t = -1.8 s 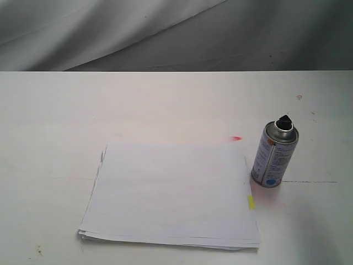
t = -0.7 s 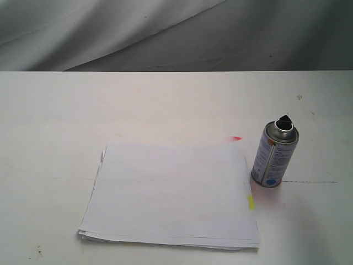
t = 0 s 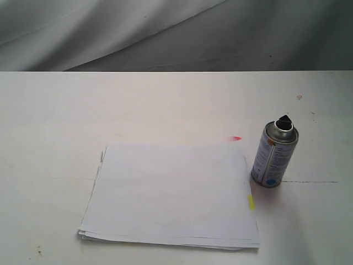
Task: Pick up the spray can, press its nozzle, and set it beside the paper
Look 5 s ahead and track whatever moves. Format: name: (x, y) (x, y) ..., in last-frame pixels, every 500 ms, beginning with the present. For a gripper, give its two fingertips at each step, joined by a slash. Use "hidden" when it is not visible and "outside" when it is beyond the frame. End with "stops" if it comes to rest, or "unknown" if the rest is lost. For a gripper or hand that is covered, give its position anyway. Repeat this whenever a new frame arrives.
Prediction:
robot's right gripper: outside (315, 81)/(315, 81) (270, 157)/(270, 157) (285, 185)/(285, 185) (284, 184)/(284, 184) (288, 176)/(288, 176) (265, 181)/(307, 172) (263, 181)/(315, 170) (257, 170)/(308, 163) (253, 157)/(300, 151) (257, 157)/(289, 152)

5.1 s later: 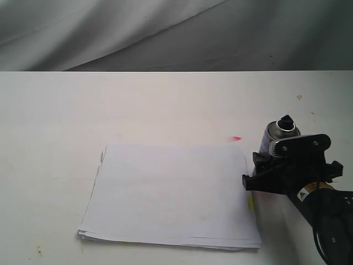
spray can with black nozzle: (276, 153) (282, 135) (252, 108) (237, 121) (222, 135) (207, 149) (209, 148) (218, 155) stops
robot's right gripper: (257, 157)/(289, 152) (261, 143)/(295, 136) (229, 120)/(262, 105) (256, 96)/(293, 70) (224, 114)/(243, 80) (206, 159)/(220, 131) (208, 160)/(225, 134) (216, 166)/(232, 139) (216, 166)/(232, 138) stops

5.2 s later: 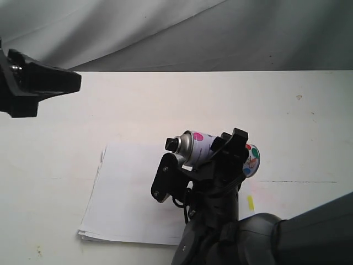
spray can with black nozzle: (215, 153) (214, 152) (212, 152) (210, 151) (210, 151) (210, 151) (213, 152) (220, 155) (221, 155) (216, 152) (208, 150)
robot's left gripper: (20, 63)/(20, 63) (55, 104)/(55, 104) (95, 125)/(95, 125) (99, 109)/(99, 109) (102, 116)/(102, 116) (106, 119)/(106, 119) (107, 117)/(107, 117) (122, 123)/(122, 123) (121, 123)/(121, 123) (112, 119)/(112, 119) (76, 118)/(76, 118)
robot's right gripper: (214, 164)/(228, 136) (214, 163)/(227, 135) (213, 163)/(226, 135) (212, 162)/(223, 133) (211, 161)/(222, 132) (212, 162)/(222, 132) (212, 162)/(222, 132) (218, 166)/(229, 137) (219, 166)/(230, 137) (214, 161)/(224, 132) (209, 160)/(219, 131)

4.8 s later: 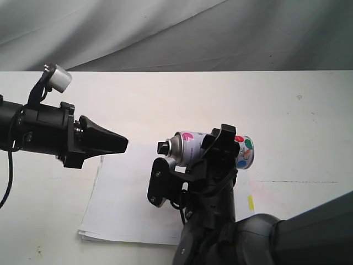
spray can with black nozzle: (208, 150) (208, 150) (208, 150) (208, 144) (218, 124) (273, 45) (340, 55) (330, 73) (285, 102) (283, 118) (283, 131)
robot's left gripper: (77, 122)/(77, 122) (56, 85)/(56, 85) outside outside outside stops
robot's right gripper: (209, 160)/(219, 131) (209, 160)/(218, 131) (209, 160)/(220, 131) (208, 160)/(220, 131) (205, 132)/(232, 106) (251, 51)/(301, 40) (318, 58)/outside (302, 77)/(342, 75) (265, 111)/(298, 106) (264, 125)/(295, 119) (264, 136)/(294, 133)

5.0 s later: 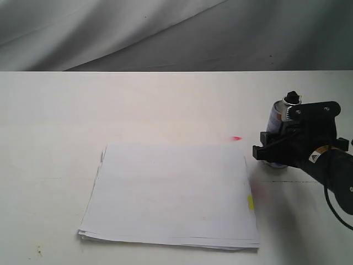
spray can with black nozzle: (283, 131) (282, 139) (282, 140) stops
robot's right gripper: (264, 136)/(294, 133) (263, 144)/(294, 141) (263, 144)/(294, 141) (261, 145)/(296, 141) (264, 107)/(314, 103) (328, 74)/outside outside outside outside outside outside

